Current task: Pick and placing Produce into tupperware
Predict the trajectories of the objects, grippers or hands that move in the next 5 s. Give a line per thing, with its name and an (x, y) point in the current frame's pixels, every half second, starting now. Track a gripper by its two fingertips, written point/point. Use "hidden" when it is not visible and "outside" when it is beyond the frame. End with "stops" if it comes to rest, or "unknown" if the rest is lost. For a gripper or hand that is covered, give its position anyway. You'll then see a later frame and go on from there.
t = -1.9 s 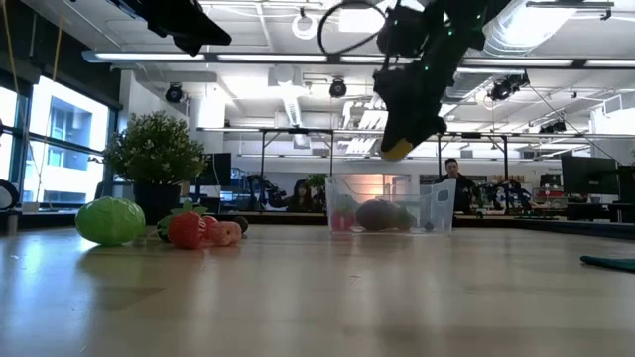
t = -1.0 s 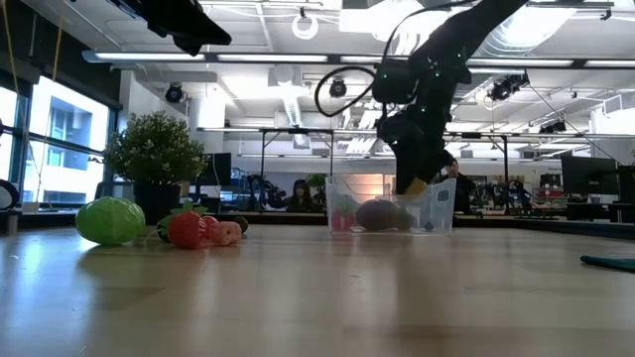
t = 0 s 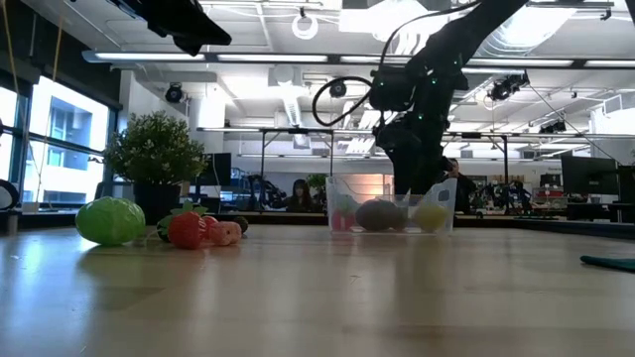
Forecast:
robot's right gripper: (400, 201)/(413, 205) (371, 166)/(384, 176) (339, 90)/(345, 107) (337, 69)/(338, 81) (303, 78)/(307, 87) (341, 48)/(344, 59) (378, 119)/(387, 124) (371, 184)/(378, 187) (369, 186)/(376, 188) (370, 198)/(377, 200) (365, 196)/(373, 199)

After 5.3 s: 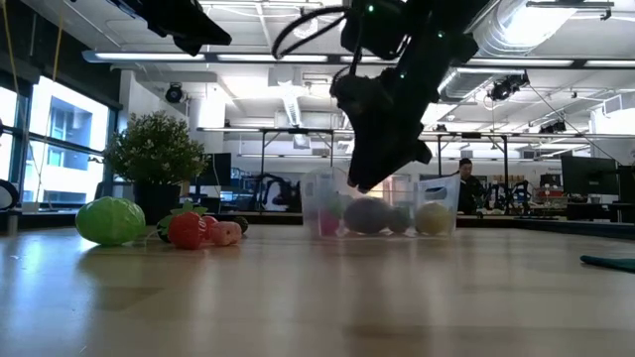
clear plastic container: (379, 205) (373, 205) (370, 206) stops
robot's right gripper: (353, 186)/(362, 192) (339, 174)/(348, 181) (325, 172)/(334, 180) (347, 79)/(353, 87) outside/(450, 0) (469, 2)/(466, 9) (474, 21)/(473, 26) (475, 32)/(474, 34) (489, 66)/(488, 67) (500, 70)/(500, 71) (500, 70)/(500, 71)

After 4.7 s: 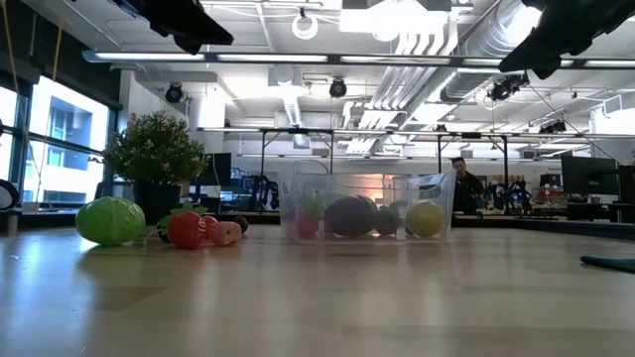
robot's left gripper: (232, 41)/(232, 41) (238, 31)/(238, 30) (239, 18)/(239, 17) (179, 65)/(178, 65) (195, 136)/(195, 136) (176, 171)/(176, 169) (187, 193)/(192, 188) (190, 202)/(196, 198) (192, 216)/(197, 214) (189, 228)/(193, 229) (194, 228)/(197, 228)

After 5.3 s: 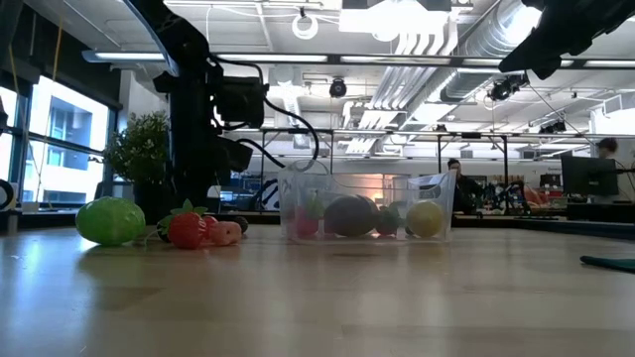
yellow lemon: (425, 219) (425, 219) (425, 219) (425, 219) (425, 219) (425, 219) (425, 219) (425, 219) (412, 219) (413, 218) (419, 219)
small pinkish-red fruit: hidden (207, 202) (264, 105) (303, 57) (315, 108) (327, 158) (331, 180) (329, 187) (329, 193) (334, 184) (335, 172)
robot's left gripper: (194, 228)/(196, 228) (209, 209)/(211, 207) (288, 87)/(287, 78) (321, 30)/(318, 19) (352, 79)/(347, 70) (341, 173)/(337, 171) (335, 184)/(331, 184) (333, 185)/(328, 185) (332, 197)/(327, 197) (339, 189)/(334, 189) (342, 175)/(338, 174)

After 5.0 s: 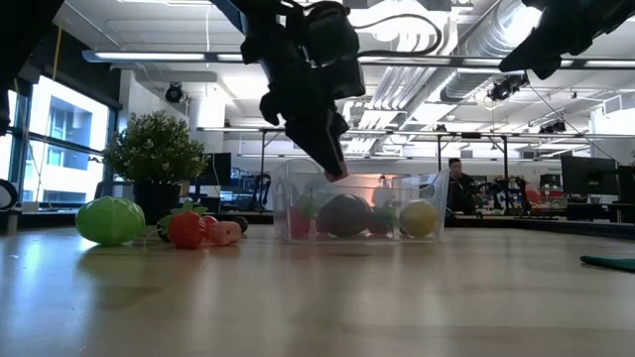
robot's left gripper: (342, 175)/(338, 174) (339, 177)/(332, 172) (318, 131)/(311, 125) (284, 93)/(277, 89) (259, 104)/(252, 100) (236, 169)/(230, 168) (233, 207)/(228, 208) (238, 213)/(233, 215) (244, 215)/(236, 217) stops

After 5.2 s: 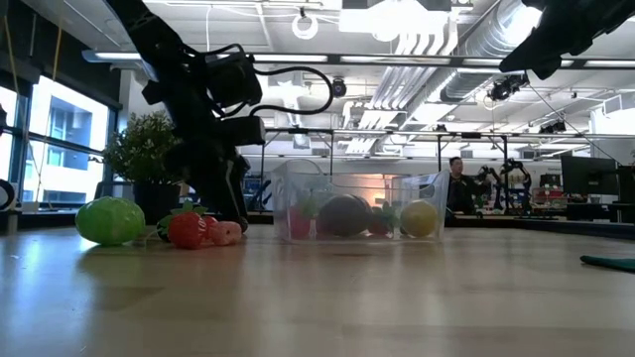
dark blackberry: (239, 225) (240, 225) (240, 225) (241, 225) (242, 225) (242, 225) (251, 215) (263, 201) (280, 171) (302, 134) (320, 153)
robot's left gripper: (245, 217)/(238, 219) (240, 230)/(232, 233) (246, 228)/(241, 231) (245, 228)/(241, 231) (245, 229)/(242, 230) (245, 229)/(242, 230) (245, 229)/(242, 230) (269, 207)/(267, 207) (265, 194)/(263, 194) (305, 140)/(303, 137) (324, 155)/(320, 152)

